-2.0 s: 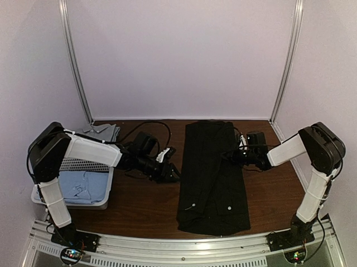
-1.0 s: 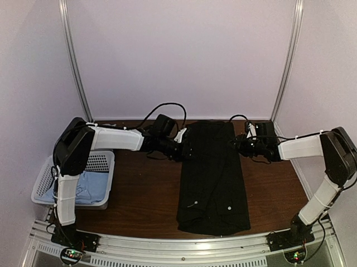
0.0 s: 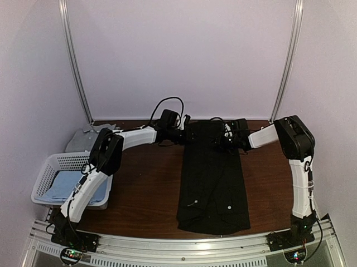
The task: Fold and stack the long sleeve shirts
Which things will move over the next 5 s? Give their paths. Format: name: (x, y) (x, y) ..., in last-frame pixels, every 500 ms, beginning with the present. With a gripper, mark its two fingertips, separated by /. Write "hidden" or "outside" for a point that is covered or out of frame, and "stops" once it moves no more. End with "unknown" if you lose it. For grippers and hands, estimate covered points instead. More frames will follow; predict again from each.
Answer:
black long sleeve shirt: (212, 180) (212, 180) (212, 180) (212, 180) (212, 180) (212, 180) (197, 179) (187, 171) stops
left gripper: (195, 135)/(193, 140) (188, 137)/(186, 142) (187, 141)/(186, 146) (187, 146)/(185, 150) (186, 150)/(184, 153) (185, 154)/(184, 156) (167, 155)/(166, 156) (162, 147)/(160, 148) (158, 149)/(156, 151) (168, 184)/(165, 189) (164, 194)/(161, 199)
right gripper: (212, 142)/(215, 147) (213, 139)/(215, 144) (216, 129)/(219, 134) (208, 141)/(210, 145) (204, 145)/(207, 149) (210, 135)/(213, 140) (210, 135)/(214, 140) (210, 141)/(213, 146) (209, 153)/(213, 157) (208, 179)/(211, 184) (208, 189)/(211, 194)

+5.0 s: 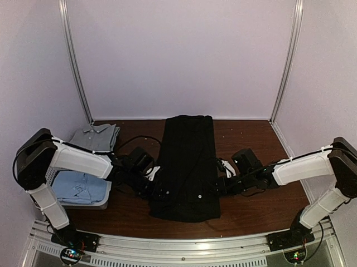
black long sleeve shirt: (187, 171) (187, 171) (187, 171) (187, 171) (187, 171) (187, 170) (187, 159) (188, 146) stops
left gripper: (165, 195)/(161, 199) (153, 186)/(150, 191) (154, 189)/(150, 195) (155, 192)/(152, 197) (156, 195)/(155, 196) (157, 193)/(156, 195) (160, 174)/(159, 176) (166, 146)/(165, 148) (168, 144)/(166, 147) (166, 139)/(159, 147) (162, 139)/(155, 146)
right gripper: (208, 189)/(211, 194) (216, 194)/(218, 200) (214, 194)/(217, 200) (213, 195)/(216, 200) (215, 196)/(216, 199) (213, 192)/(215, 194) (211, 173)/(212, 175) (209, 149)/(210, 151) (211, 147)/(213, 149) (211, 140)/(214, 146) (210, 140)/(214, 147)

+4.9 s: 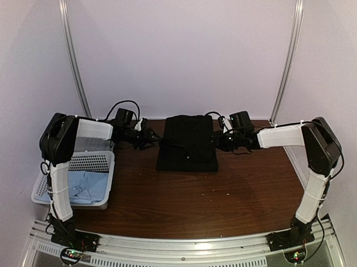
left gripper: (161, 139)/(155, 146) (164, 141)/(158, 147) (169, 137)/(166, 140) (174, 120)/(169, 125) (167, 128)/(160, 134) (169, 146)/(162, 154) (174, 154)/(167, 163) (179, 148)/(174, 154) (191, 129)/(186, 133) (185, 126)/(181, 130) (183, 133)/(180, 137)
right gripper: (211, 139)/(214, 145) (206, 152)/(211, 157) (202, 149)/(206, 153) (209, 133)/(212, 138) (211, 130)/(214, 136) (208, 135)/(212, 139) (209, 136)/(212, 141) (210, 134)/(213, 139) (210, 134)/(213, 139) (208, 139)/(212, 144) (204, 156)/(208, 160)

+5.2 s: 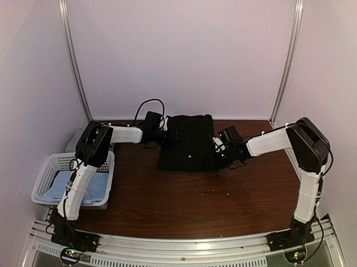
black long sleeve shirt: (189, 144) (189, 145) (189, 145) (189, 145) (189, 145) (189, 145) (189, 145) (190, 147) (191, 152) (194, 161) (195, 153)
left gripper: (182, 136)/(179, 140) (181, 132)/(178, 136) (172, 133)/(169, 137) (168, 164)/(163, 170) (160, 165)/(157, 170) (160, 168)/(158, 172) (160, 169)/(158, 171) (159, 171)/(158, 173) (159, 177)/(158, 179) (161, 183)/(160, 186) (166, 148)/(165, 150)
right gripper: (203, 162)/(207, 166) (209, 166)/(212, 170) (210, 167)/(214, 171) (211, 168)/(214, 172) (215, 169)/(217, 173) (218, 169)/(219, 173) (217, 170)/(219, 172) (218, 173)/(220, 175) (222, 178)/(223, 180) (229, 182)/(230, 184) (226, 144)/(227, 146)

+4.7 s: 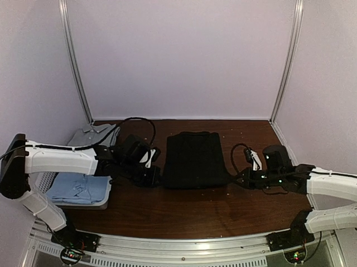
black long sleeve shirt: (195, 161) (195, 150) (194, 159) (193, 164) (193, 161) (193, 153) stops
left gripper: (162, 181)/(161, 184) (168, 133)/(167, 136) (168, 145)/(167, 147) (167, 146)/(165, 148) (167, 141)/(166, 143) (168, 134)/(166, 136) (169, 121)/(167, 125) (175, 133)/(171, 139) (181, 145)/(176, 151) (185, 151)/(181, 155) (182, 151)/(179, 156)
right gripper: (230, 177)/(231, 180) (223, 129)/(224, 132) (219, 145)/(220, 147) (219, 146)/(220, 148) (218, 142)/(220, 145) (217, 134)/(218, 136) (216, 123)/(218, 127) (202, 142)/(205, 148) (201, 151)/(205, 155) (210, 152)/(214, 156) (214, 160)/(217, 165)

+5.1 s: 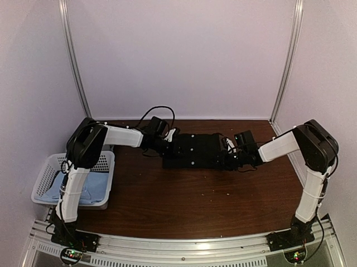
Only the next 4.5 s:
black long sleeve shirt: (192, 151) (192, 165) (192, 166) (192, 166) (194, 164) (194, 164) (193, 164) (188, 165) (174, 163) (164, 154)
left gripper: (182, 151)/(178, 156) (179, 167)/(176, 171) (162, 154)/(160, 159) (161, 156)/(159, 161) (163, 160)/(160, 164) (164, 164)/(161, 169) (169, 165)/(167, 167) (162, 163)/(160, 166) (150, 154)/(148, 156) (145, 137)/(143, 139)
right gripper: (215, 162)/(218, 166) (218, 176)/(221, 181) (201, 151)/(205, 156) (195, 149)/(198, 154) (201, 142)/(205, 146) (201, 142)/(205, 146) (201, 141)/(204, 145) (202, 137)/(205, 140) (190, 148)/(193, 151) (184, 161)/(187, 165)

